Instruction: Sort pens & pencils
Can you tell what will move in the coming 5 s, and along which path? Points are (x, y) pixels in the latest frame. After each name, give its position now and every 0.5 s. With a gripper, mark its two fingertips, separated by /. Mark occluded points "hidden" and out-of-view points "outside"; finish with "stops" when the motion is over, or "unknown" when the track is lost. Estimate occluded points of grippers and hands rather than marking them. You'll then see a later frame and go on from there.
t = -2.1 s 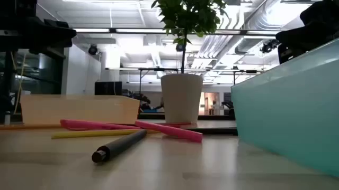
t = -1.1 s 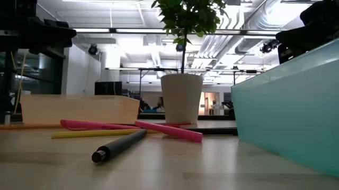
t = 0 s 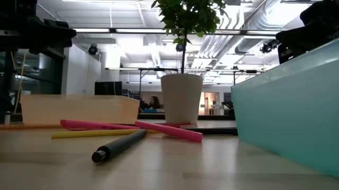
robot's left gripper: (74, 33)/(74, 33) (74, 33)/(74, 33) (74, 33)/(74, 33) outside outside outside outside outside outside outside outside
robot's right gripper: (276, 37)/(276, 37) (271, 41)/(271, 41) (267, 44)/(267, 44) (273, 1)/(273, 1) outside outside outside outside (191, 2)/(191, 2) (186, 10)/(186, 10) (191, 15)/(191, 15)

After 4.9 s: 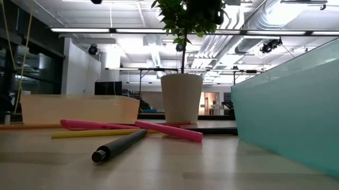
robot's left gripper: outside outside outside outside outside outside outside (97, 2)/(96, 1) (93, 8)/(92, 8) (92, 10)/(91, 10) (92, 11)/(92, 10)
robot's right gripper: (188, 13)/(188, 13) (191, 17)/(191, 17) (189, 29)/(189, 29) (185, 26)/(185, 26) (205, 33)/(205, 33) (214, 70)/(214, 70) (211, 82)/(211, 82) (209, 85)/(208, 85) (208, 98)/(207, 98) (225, 115)/(224, 115) (219, 114)/(218, 114)

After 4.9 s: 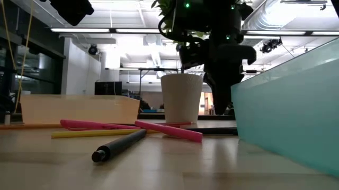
robot's right gripper: (220, 114)/(219, 114) (220, 114)/(218, 114) (222, 114)/(220, 114) (222, 114)/(218, 115) (219, 114)/(215, 114) (221, 119)/(217, 120) (222, 124)/(218, 124) (219, 124)/(215, 124) (218, 130)/(215, 129) stops

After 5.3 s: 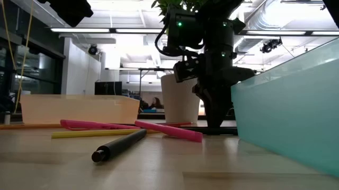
black pencil: (208, 128) (208, 128) (208, 128) (207, 128) (204, 124) (197, 106) (195, 81) (208, 57) (220, 33) (273, 22) (320, 20)
robot's left gripper: (91, 13)/(91, 13) (90, 13)/(90, 13) (90, 13)/(90, 13) (90, 13)/(90, 13) (90, 13)/(90, 13) (90, 13)/(90, 13) (90, 14)/(90, 13) (90, 14)/(89, 14) (88, 13)/(87, 13) (86, 13)/(86, 13) (83, 13)/(82, 12)
robot's right gripper: (215, 129)/(212, 128) (216, 133)/(213, 131) (216, 133)/(214, 132) (215, 133)/(215, 133) (205, 124)/(204, 124) (200, 108)/(199, 108) (186, 81)/(186, 81) (199, 66)/(198, 66) (212, 33)/(211, 34) (255, 18)/(255, 19) (336, 25)/(334, 26)

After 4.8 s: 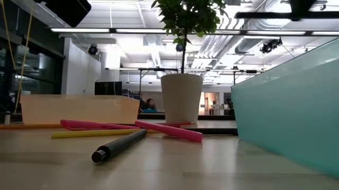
black pencil: (304, 15) (337, 25) hidden hidden hidden hidden hidden hidden hidden hidden hidden
robot's left gripper: (84, 12)/(84, 12) (82, 13)/(81, 13) (81, 13)/(80, 13) (81, 13)/(80, 13) (81, 13)/(80, 13) (80, 13)/(80, 12) (81, 11)/(80, 11) (81, 12)/(80, 11) (80, 13)/(80, 13) (89, 34)/(89, 34) (72, 67)/(72, 67)
robot's right gripper: (298, 18)/(297, 19) outside outside outside outside (250, 24)/(250, 29) (187, 19)/(188, 24) (171, 25)/(173, 30) (170, 43)/(171, 47) (173, 54)/(174, 57) (175, 49)/(176, 53)

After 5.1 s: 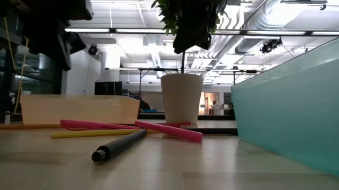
robot's left gripper: (66, 70)/(66, 70) (38, 87)/(38, 87) (29, 109)/(29, 109) (37, 110)/(37, 110) (33, 97)/(33, 97) (50, 36)/(50, 35) (44, 29)/(44, 28) (17, 74)/(17, 74) (4, 96)/(4, 96) (16, 104)/(15, 104) (17, 106)/(17, 106)
robot's right gripper: (175, 49)/(176, 53) (173, 48)/(174, 51) (173, 46)/(174, 50) (170, 43)/(171, 47) (167, 40)/(168, 44) (166, 42)/(167, 45) (165, 45)/(167, 48) stops

